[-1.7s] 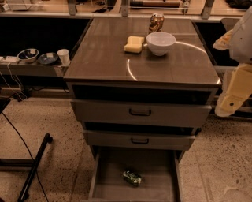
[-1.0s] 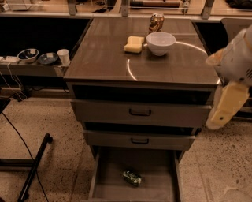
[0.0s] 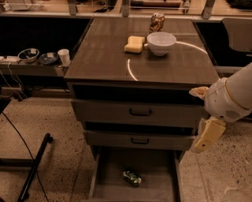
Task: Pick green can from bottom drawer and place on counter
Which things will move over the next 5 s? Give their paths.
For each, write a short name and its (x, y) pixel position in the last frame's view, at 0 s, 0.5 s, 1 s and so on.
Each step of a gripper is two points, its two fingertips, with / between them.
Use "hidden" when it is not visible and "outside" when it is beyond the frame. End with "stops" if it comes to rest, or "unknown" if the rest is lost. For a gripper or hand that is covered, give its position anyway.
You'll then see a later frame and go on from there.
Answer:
robot gripper: (189, 92)/(194, 150) (180, 120)/(178, 171) (175, 133)/(170, 182) (173, 139)/(168, 188) (170, 148)/(161, 193) (166, 155)/(154, 196) (163, 155)/(149, 194) (156, 161)/(139, 195) (151, 166)/(133, 196) (147, 166)/(131, 195) (143, 166)/(128, 194)

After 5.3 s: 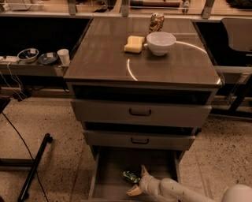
green can: (132, 178) (131, 177) (131, 175) (131, 172) (133, 171) (136, 172) (137, 172) (143, 174) (148, 176) (145, 166) (147, 151)
robot gripper: (141, 165)/(126, 193) (137, 170)/(127, 186) (136, 170)/(128, 182) (136, 167)/(128, 179) (138, 166)/(130, 178) (140, 166)/(133, 180) (140, 165)/(135, 180) (145, 166)/(142, 184) (150, 166)/(150, 189) (147, 155)/(144, 178) (150, 140)/(144, 162)

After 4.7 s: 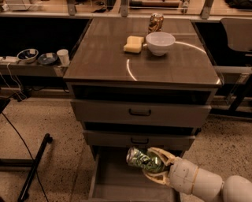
green can: (145, 160) (148, 146) (147, 141) (145, 133) (145, 109) (151, 78) (156, 58) (162, 51) (171, 58) stops
robot gripper: (148, 149)/(143, 171) (151, 136)/(145, 158) (151, 131)/(144, 153) (149, 123)/(143, 145) (148, 101)/(143, 122) (156, 70)/(149, 91) (163, 51)/(153, 70) (170, 45)/(159, 62) (179, 54)/(169, 68) stops

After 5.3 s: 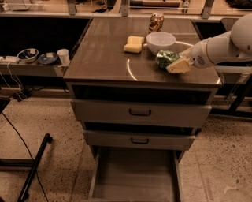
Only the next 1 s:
robot gripper: (178, 54)/(167, 69) (186, 49)/(164, 76) (189, 46)/(165, 78)

